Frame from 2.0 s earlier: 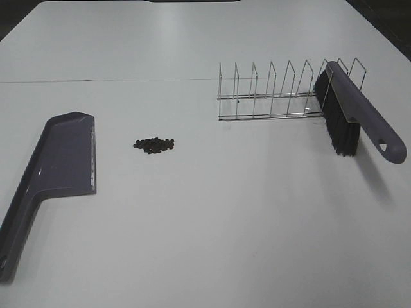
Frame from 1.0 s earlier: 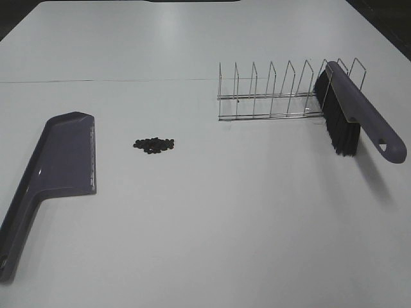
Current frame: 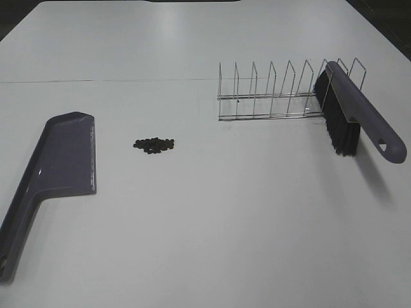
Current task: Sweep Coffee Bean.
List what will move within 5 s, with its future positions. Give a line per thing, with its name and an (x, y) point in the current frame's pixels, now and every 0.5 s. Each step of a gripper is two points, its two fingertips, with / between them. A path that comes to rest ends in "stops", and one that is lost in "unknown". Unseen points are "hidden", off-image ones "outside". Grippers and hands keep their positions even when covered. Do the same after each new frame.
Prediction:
dark purple dustpan: (53, 178) (53, 178) (53, 178) (53, 178) (53, 178) (53, 178) (51, 178) (49, 177) (46, 177) (46, 173) (47, 168)
left gripper: outside outside outside outside outside (20, 209)/(0, 212) (37, 217)/(0, 218) (33, 221)/(1, 221) (30, 225)/(2, 223) (20, 221)/(1, 216) (10, 217)/(1, 210)

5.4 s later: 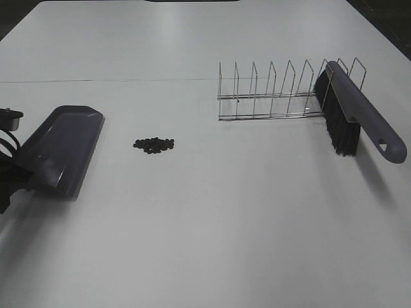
dark purple dustpan: (48, 164) (48, 164) (49, 163) (49, 163) (49, 163) (49, 163) (49, 163) (49, 163) (47, 151) (44, 134) (59, 140)
purple brush with black bristles: (354, 114) (354, 114) (354, 114) (354, 114) (354, 114) (356, 114) (361, 115) (374, 89) (377, 94) (376, 117) (328, 120)
left gripper: (3, 214)/(0, 205) (3, 213)/(0, 204) (4, 213)/(0, 204) (4, 212)/(0, 203) (4, 212)/(0, 203) (4, 212)/(0, 203) (4, 212)/(0, 203) (4, 212)/(0, 203) (3, 200)/(0, 191) (0, 180)/(0, 172) (13, 184)/(7, 174)
right gripper: outside outside outside (336, 73)/(370, 69) (335, 92)/(365, 88) (337, 103)/(362, 99) (343, 106)/(364, 101) (354, 79)/(373, 72) (356, 83)/(377, 76) (355, 106)/(376, 99) (303, 111)/(323, 104)

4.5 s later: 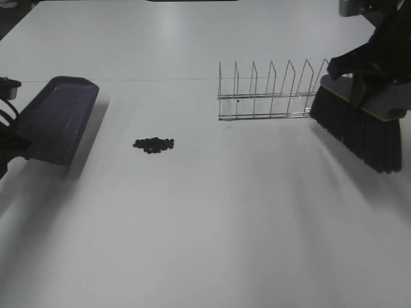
dark purple dustpan: (44, 133) (60, 141) (75, 149) (86, 156) (87, 158) (85, 160) (87, 160) (90, 159) (92, 158) (64, 135) (67, 145)
purple brush with black bristles: (376, 118) (324, 120) (272, 122) (230, 123) (191, 142) (139, 151) (168, 125) (203, 97) (238, 69) (296, 101) (359, 132)
pile of coffee beans: (153, 145) (153, 145) (153, 145) (153, 145) (153, 145) (104, 150) (101, 152) (101, 154) (101, 155) (74, 131) (77, 140)
left gripper: (0, 179)/(0, 171) (14, 184)/(7, 175) (28, 189)/(15, 178) (39, 194)/(20, 182) (40, 196)/(21, 184) (46, 199)/(25, 188) (51, 199)/(30, 189) (55, 199)/(34, 190) (60, 199)/(38, 191) (40, 180)/(16, 174) (43, 191)/(19, 185)
right gripper: (354, 108)/(376, 100) (300, 112)/(320, 104) (245, 115)/(263, 108) (202, 118)/(218, 111) (168, 135)/(185, 129) (121, 136)/(141, 131) (146, 112)/(166, 106) (176, 86)/(195, 78) (206, 60)/(225, 51) (260, 91)/(281, 81) (331, 122)/(353, 114)

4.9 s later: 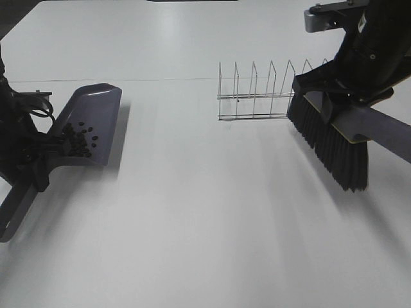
dark purple dustpan: (67, 146) (67, 143) (68, 143) (68, 143) (68, 144) (69, 144) (74, 144) (92, 143) (111, 143) (117, 144) (119, 145)
purple brush with black bristles: (356, 133) (364, 129) (353, 130) (343, 118) (337, 117) (331, 116) (327, 116) stops
pile of coffee beans: (77, 141) (78, 138) (78, 138) (78, 138) (78, 138) (78, 139) (83, 139) (100, 139) (117, 139) (122, 140) (125, 141)
left gripper: (42, 191)/(18, 185) (45, 189)/(21, 184) (46, 189)/(21, 184) (46, 189)/(21, 184) (46, 189)/(21, 184) (46, 189)/(21, 184) (51, 189)/(27, 184) (73, 188)/(49, 184) (95, 187)/(70, 185) (107, 183)/(76, 185) (115, 179)/(76, 185)
right gripper: (327, 124)/(349, 116) (343, 115)/(364, 109) (334, 120)/(354, 115) (324, 107)/(344, 104) (317, 102)/(346, 100) (310, 97)/(348, 95) (312, 92)/(356, 91) (342, 87)/(382, 87) (372, 82)/(408, 84) outside outside

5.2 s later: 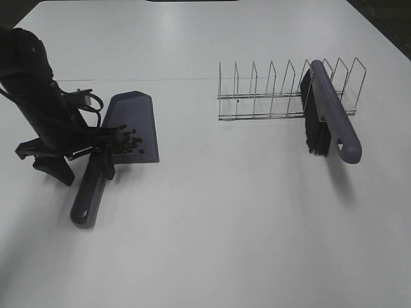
left gripper: (110, 180)/(69, 185) (40, 137)/(0, 140) outside outside outside outside outside outside outside outside outside

